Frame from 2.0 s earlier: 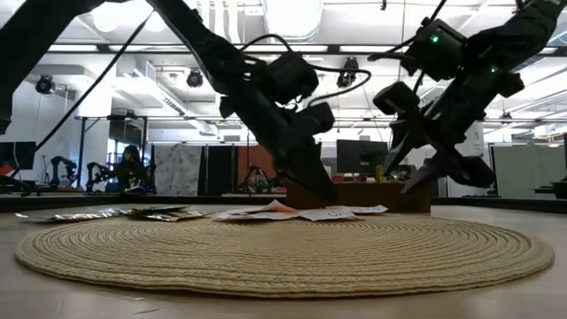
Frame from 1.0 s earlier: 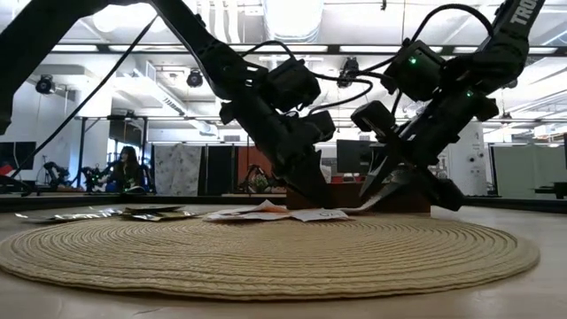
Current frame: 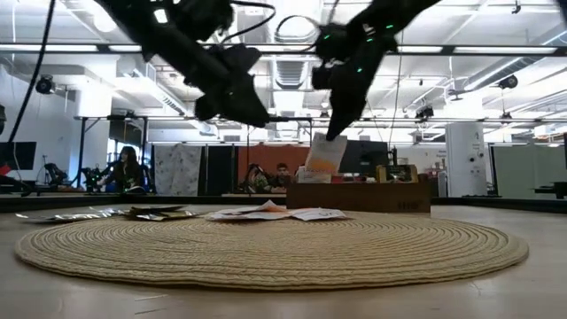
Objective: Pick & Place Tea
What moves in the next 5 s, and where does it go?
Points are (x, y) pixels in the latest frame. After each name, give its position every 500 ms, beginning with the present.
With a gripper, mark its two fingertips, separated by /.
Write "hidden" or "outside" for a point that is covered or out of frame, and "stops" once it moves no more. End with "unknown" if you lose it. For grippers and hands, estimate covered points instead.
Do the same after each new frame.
white and orange tea packet: (325, 156) (316, 166) (316, 177) (316, 181) stops
yellow-green tea packet: (168, 211) (168, 211) (168, 211) (168, 211) (168, 211) (168, 211) (173, 210) (180, 210) (189, 210) (197, 209) (203, 207)
robot's left gripper: (264, 125)/(269, 121) (239, 139)/(244, 133) (238, 139)/(244, 134) (203, 168)/(209, 166) (161, 192)/(169, 190) (127, 203)/(136, 204) (159, 207)/(168, 205) (170, 202)/(178, 198) (200, 197)/(208, 191) (189, 199)/(196, 194) (174, 213)/(181, 209)
robot's right gripper: (328, 141)/(328, 141) (314, 152)/(314, 152) (316, 169)/(316, 169) (312, 157)/(312, 157) (296, 130)/(296, 132) (272, 123)/(273, 129) (248, 127)/(250, 133) (256, 147)/(259, 154) (257, 154)/(260, 160) (257, 155)/(260, 161) (235, 168)/(241, 176)

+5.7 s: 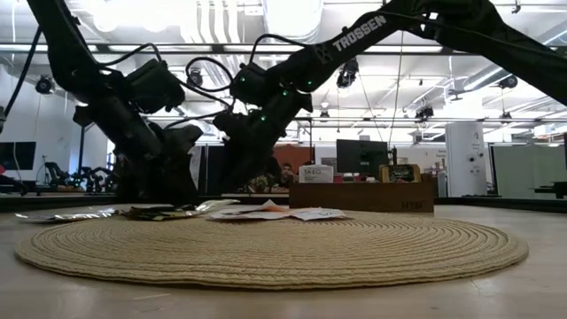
yellow-green tea packet: (211, 206) (214, 205) (218, 205) (219, 204) (226, 175) (257, 132) (264, 31) hidden hidden hidden hidden
robot's left gripper: (188, 216)/(195, 211) (199, 218)/(205, 213) (190, 225)/(196, 221) (194, 221)/(199, 217) (197, 203)/(202, 198) (198, 126)/(203, 118) (215, 79)/(215, 69) (238, 15)/(235, 3) outside outside outside
robot's right gripper: (217, 184)/(225, 189) (219, 193)/(227, 196) (225, 198)/(231, 200) (224, 198)/(229, 200) (225, 173)/(225, 173) (259, 120)/(259, 120) (270, 26)/(270, 26) outside outside outside outside

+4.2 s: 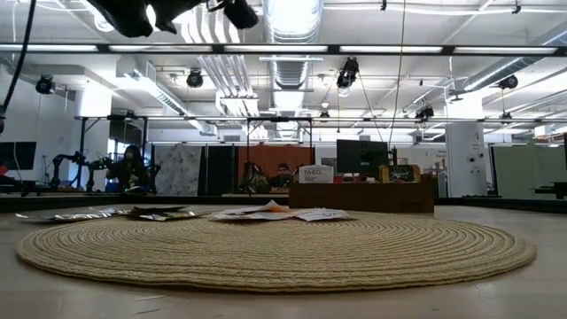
robot's left gripper: outside outside outside outside outside outside outside outside outside outside (345, 25)/(345, 24)
robot's right gripper: outside outside outside outside outside outside outside outside outside outside outside/(349, 4)

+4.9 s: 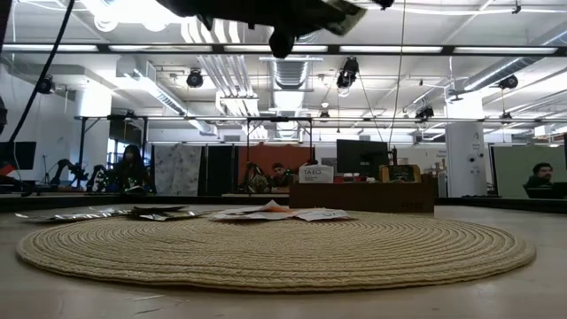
yellow-green tea packet: (340, 16) (345, 15) (348, 12) (348, 12) (348, 15) (348, 20) (351, 89) (347, 143) (360, 160) (355, 164) (358, 175)
robot's left gripper: (343, 18)/(343, 18) (347, 18)/(347, 17) (348, 13)/(348, 12) (348, 11)/(348, 10) (348, 12)/(348, 10) (337, 54)/(342, 40) (290, 111)/(297, 98) (240, 103)/(243, 84) (218, 97)/(221, 80) stops
robot's right gripper: outside (352, 5)/(352, 19) (354, 2)/(354, 16) outside/(350, 8) outside (350, 12)/(350, 12) (352, 86)/(352, 86) (350, 127)/(350, 127) (364, 145)/(364, 145) (356, 152)/(356, 152) (361, 166)/(361, 166)

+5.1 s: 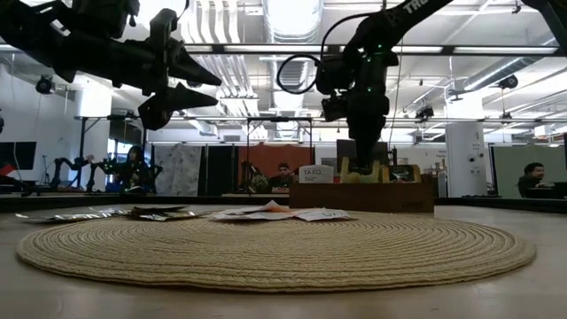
robot's left gripper: (218, 101)/(221, 84) (216, 107)/(220, 90) (215, 108)/(220, 92) (214, 109)/(220, 94) (214, 109)/(220, 94) (214, 109)/(220, 94) (215, 108)/(220, 91) (207, 121)/(214, 100) (211, 97)/(219, 74) (248, 79)/(255, 57) (280, 123)/(281, 105)
robot's right gripper: (360, 166)/(360, 166) (365, 178)/(365, 178) (362, 172)/(362, 172) (364, 166)/(364, 166) (364, 166)/(364, 166) (362, 155)/(362, 156) (351, 115)/(353, 120) (362, 101)/(361, 106) (395, 106)/(394, 110) (352, 86)/(356, 94) (346, 158)/(354, 165)

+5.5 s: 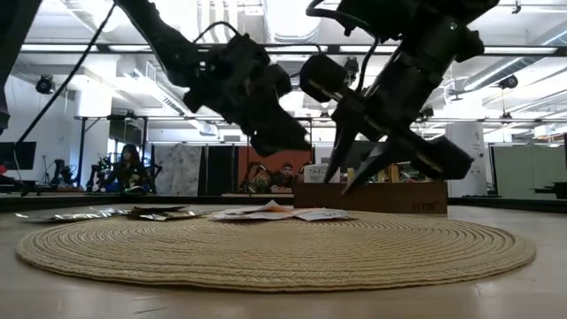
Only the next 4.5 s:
round woven placemat: (276, 251) (276, 251) (276, 251) (265, 250) (252, 249) (262, 245) (250, 251) (241, 255) (247, 253) (239, 251)
white and orange tea packet: (322, 214) (322, 214) (322, 214) (311, 214) (297, 213) (293, 214) (290, 216) (286, 214) (283, 206) (275, 200)
pile of white tea packets: (257, 213) (257, 213) (257, 213) (245, 213) (230, 213) (233, 213) (227, 215) (222, 214) (224, 210) (217, 207)
pile of dark foil packets: (162, 214) (162, 214) (162, 214) (146, 214) (125, 215) (129, 215) (122, 215) (114, 216) (109, 217) (105, 217)
robot's left gripper: (307, 147)/(303, 135) (303, 172)/(297, 163) (304, 190)/(299, 182) (298, 209)/(294, 198) (283, 208)/(279, 196) (278, 205)/(274, 193) (266, 202)/(261, 193) (261, 205)/(254, 195) (254, 216)/(246, 206) (260, 214)/(253, 203)
robot's right gripper: (327, 184)/(342, 194) (332, 192)/(362, 211) (327, 192)/(355, 211) (303, 205)/(331, 227) (303, 203)/(328, 223) (306, 196)/(329, 214) (295, 189)/(320, 211) (286, 190)/(314, 213) (285, 203)/(311, 224) (279, 196)/(297, 213)

